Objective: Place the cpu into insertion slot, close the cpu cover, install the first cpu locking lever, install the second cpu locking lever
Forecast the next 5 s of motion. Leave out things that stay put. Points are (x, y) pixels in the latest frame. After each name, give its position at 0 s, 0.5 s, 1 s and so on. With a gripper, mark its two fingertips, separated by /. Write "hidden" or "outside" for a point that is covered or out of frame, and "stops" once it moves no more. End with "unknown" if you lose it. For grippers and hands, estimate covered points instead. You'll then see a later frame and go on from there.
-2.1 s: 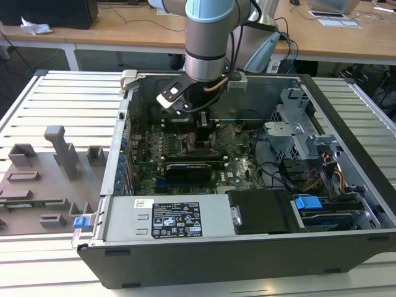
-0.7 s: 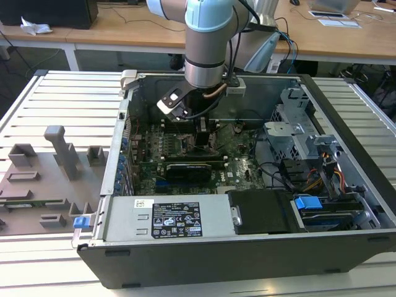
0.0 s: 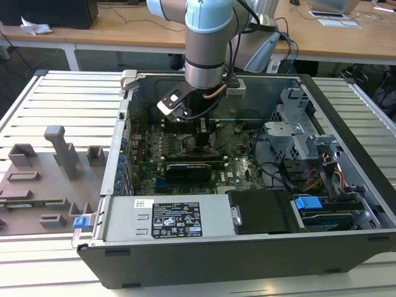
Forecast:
gripper: (199, 152)/(197, 140) (199, 153)/(197, 138) (200, 153)/(198, 138) (200, 153)/(198, 138) (200, 149)/(198, 135) (200, 142)/(199, 134) (200, 133)/(200, 132) (200, 128)/(200, 127) (201, 123)/(201, 123) stops

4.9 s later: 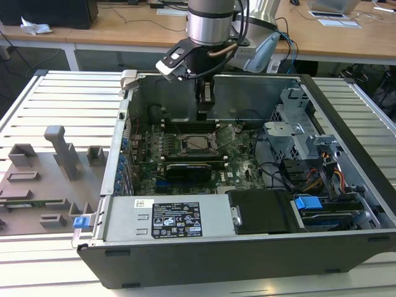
gripper: (201, 120)/(201, 120) (201, 120)/(201, 120) (201, 120)/(201, 120) (204, 120)/(204, 120) (208, 120)/(208, 120) (211, 120)/(211, 120) (214, 119)/(214, 119) (215, 119)/(215, 119) (215, 119)/(215, 119) (217, 120)/(217, 119) (219, 121)/(219, 121)

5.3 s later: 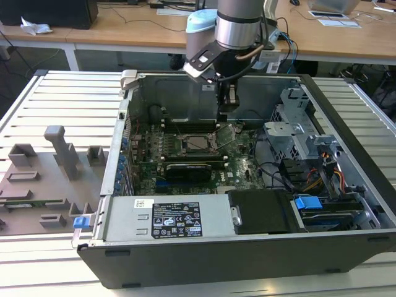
gripper: (221, 121)/(221, 121) (228, 121)/(228, 121) (234, 121)/(234, 121) (239, 121)/(239, 121) (244, 121)/(244, 121) (246, 122)/(246, 122) (245, 126)/(245, 126) (244, 130)/(244, 129) (243, 131)/(243, 131) stops

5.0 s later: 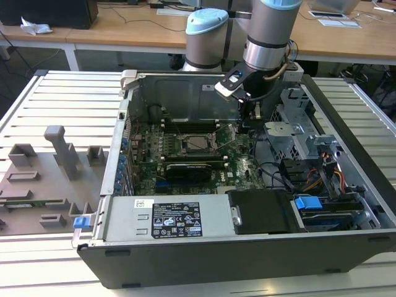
metal CPU cover frame: (224, 137) (224, 137) (224, 137) (223, 137) (222, 136) (221, 136) (219, 135) (218, 135) (216, 134) (214, 134) (212, 134)
gripper: (243, 133)/(243, 133) (242, 135)/(242, 135) (242, 137)/(242, 137) (241, 138)/(241, 137) (239, 138)/(239, 137) (233, 138)/(233, 137) (228, 138)/(228, 138) (229, 136)/(229, 135) (228, 134)/(228, 134) (224, 134)/(224, 134) (220, 134)/(220, 134)

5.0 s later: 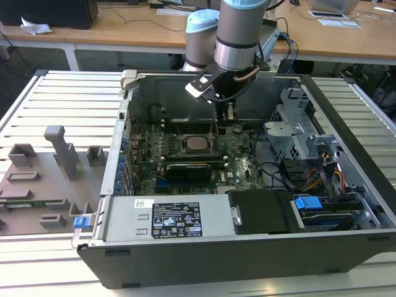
metal CPU cover frame: (212, 134) (203, 139) (198, 143) stops
gripper: (220, 134)/(220, 134) (218, 134)/(217, 134) (217, 134)/(217, 134) (217, 134)/(217, 134) (212, 134)/(212, 134) (205, 134)/(205, 134) (200, 134)/(200, 134) (196, 134)/(196, 134) (193, 135)/(193, 134) (191, 135)/(191, 134) (189, 135)/(189, 135)

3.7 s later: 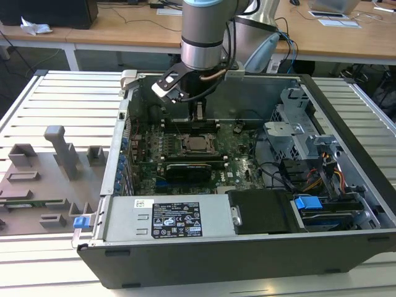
thin metal locking lever: (178, 144) (178, 144) (178, 144) (178, 144) (178, 144) (178, 144) (178, 144) (182, 145) (188, 147) (194, 149) (195, 151)
gripper: (195, 135)/(195, 134) (193, 135)/(193, 134) (190, 135)/(190, 134) (189, 135)/(189, 135) (186, 135)/(186, 135) (182, 135)/(182, 135) (178, 135)/(178, 135) (178, 138)/(178, 137) (183, 142)/(183, 142) (187, 143)/(187, 143) (195, 143)/(195, 143)

